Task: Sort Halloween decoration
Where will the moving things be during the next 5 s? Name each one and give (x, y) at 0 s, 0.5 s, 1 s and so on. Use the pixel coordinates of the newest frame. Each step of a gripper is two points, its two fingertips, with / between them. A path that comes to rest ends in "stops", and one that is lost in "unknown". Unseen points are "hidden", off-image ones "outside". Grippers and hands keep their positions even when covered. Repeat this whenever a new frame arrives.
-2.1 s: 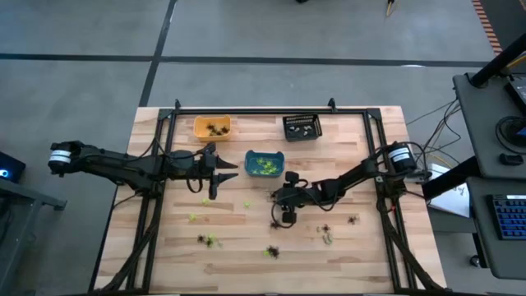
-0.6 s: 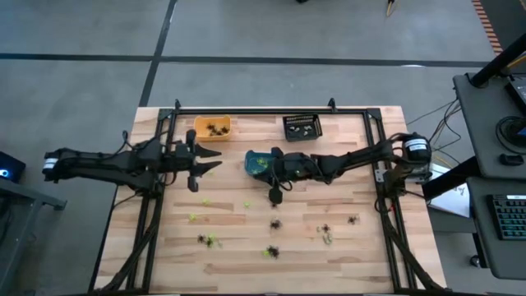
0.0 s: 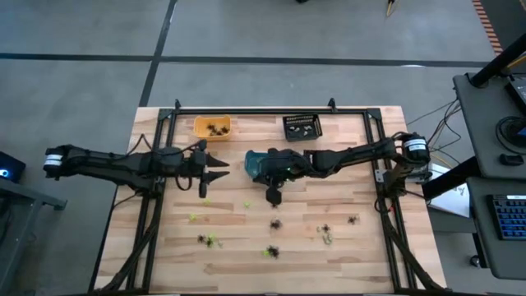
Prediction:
black toy spider: (274, 205) (274, 205) (274, 205) (274, 205) (274, 205) (274, 205) (270, 205) (265, 200) (261, 201) (258, 200) (252, 184)
robot's left gripper: (229, 166)/(230, 172) (246, 178)/(246, 184) (253, 184)/(253, 191) (254, 184)/(254, 190) (254, 182)/(254, 189) (254, 182)/(254, 189) (254, 183)/(254, 189) (253, 191)/(252, 197) (258, 194)/(257, 204) (261, 195)/(261, 203) (260, 196)/(260, 196)
robot's right gripper: (254, 181)/(254, 181) (281, 202)/(281, 202) (279, 203)/(279, 202) (276, 209)/(276, 200) (273, 211)/(273, 203) (273, 208)/(273, 206) (271, 204)/(271, 204) (266, 201)/(266, 201) (263, 201)/(263, 201) (261, 199)/(261, 199) (262, 197)/(262, 194)

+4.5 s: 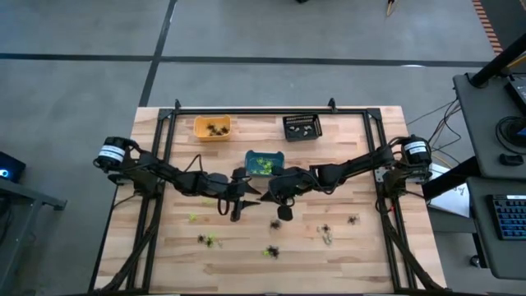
black toy spider: (258, 200) (252, 184) (235, 153) hidden hidden hidden hidden hidden hidden hidden hidden
robot's left gripper: (261, 195)/(261, 203) (260, 196)/(260, 196) (234, 153)/(234, 153) (212, 127)/(212, 127) (212, 130)/(212, 130) (208, 127)/(208, 127) (205, 128)/(208, 130) (209, 123)/(213, 127) (231, 125)/(235, 131) (244, 142)/(246, 148) (243, 142)/(245, 149)
robot's right gripper: (261, 199)/(261, 199) (262, 197)/(262, 194) (272, 174)/(274, 166) (274, 172)/(276, 164) (282, 159)/(284, 151) (290, 137)/(292, 130) (292, 122)/(296, 115) (311, 171)/(315, 166) (332, 198)/(337, 193) (358, 211)/(358, 203) (362, 217)/(360, 209)

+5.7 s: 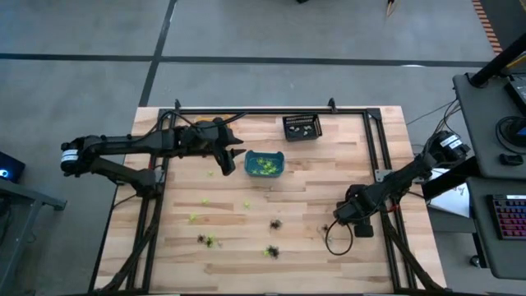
robot's left gripper: (243, 143)/(245, 149) (243, 143)/(245, 149) (243, 143)/(245, 149) (245, 143)/(247, 150) (243, 149)/(246, 156) (244, 149)/(247, 155) (236, 157)/(238, 162) (213, 166)/(218, 170) (207, 171)/(212, 175) (210, 172)/(211, 173) (210, 176)/(210, 176)
robot's right gripper: (359, 219)/(358, 213) (357, 216)/(357, 215) (348, 202)/(348, 202) (311, 188)/(311, 188) (296, 138)/(296, 137) (304, 123)/(304, 123) (300, 118)/(301, 116) (289, 126)/(291, 124) (286, 127)/(287, 124) (286, 127)/(288, 124) (286, 132)/(288, 129)

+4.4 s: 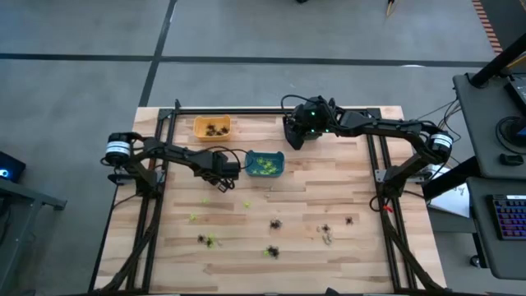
green toy spider: hidden hidden hidden (250, 157) (263, 159) (268, 161) stops
robot's left gripper: (209, 172)/(212, 174) (209, 175)/(209, 175) (220, 168)/(220, 168) (248, 156)/(248, 156) (267, 157)/(267, 157) (269, 158)/(269, 158) (269, 157)/(270, 159) (266, 169)/(267, 174) (268, 186)/(267, 191) (267, 192)/(265, 197) (269, 192)/(268, 198)
robot's right gripper: (286, 127)/(287, 124) (287, 131)/(288, 128) (284, 137)/(285, 135) (284, 147)/(284, 144) (287, 145)/(288, 143) (288, 151)/(289, 148) (285, 153)/(286, 151) (286, 156)/(286, 153) (290, 163)/(290, 160) (290, 170)/(290, 167) (290, 171)/(290, 167)

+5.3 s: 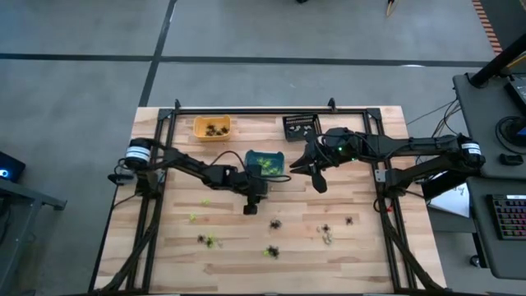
robot's right gripper: (290, 171)/(290, 168) (291, 171)/(290, 168) (291, 169)/(291, 166) (293, 173)/(293, 171) (287, 184)/(287, 181) (286, 179)/(286, 176) (286, 176)/(287, 174) (286, 178)/(287, 175) (287, 178)/(287, 175) (287, 178)/(287, 175) (289, 191)/(289, 188)

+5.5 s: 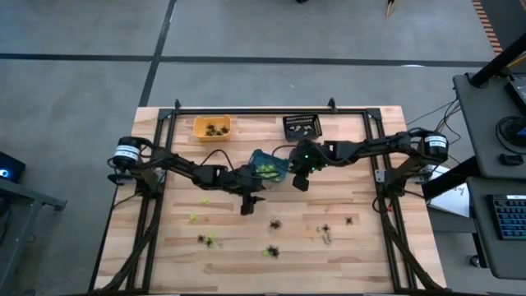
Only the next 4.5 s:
small grey decoration: (268, 197) (268, 197) (268, 197) (268, 197) (268, 197) (268, 197) (268, 196) (269, 178) (275, 139) (288, 128)
robot's left gripper: (265, 190)/(265, 199) (259, 187)/(259, 196) (257, 183)/(256, 193) (263, 192)/(263, 201) (267, 192)/(267, 200) (268, 194)/(268, 200) (267, 196)/(267, 197) (268, 184)/(268, 185) (275, 139)/(275, 139) (291, 128)/(291, 128)
robot's right gripper: (289, 171)/(289, 169) (289, 183)/(290, 181) (282, 177)/(283, 174) (286, 184)/(286, 182) (289, 190)/(289, 187) (289, 189)/(289, 186) (289, 189)/(289, 186) (292, 188)/(292, 185) (303, 182)/(302, 179) (306, 178)/(305, 175)

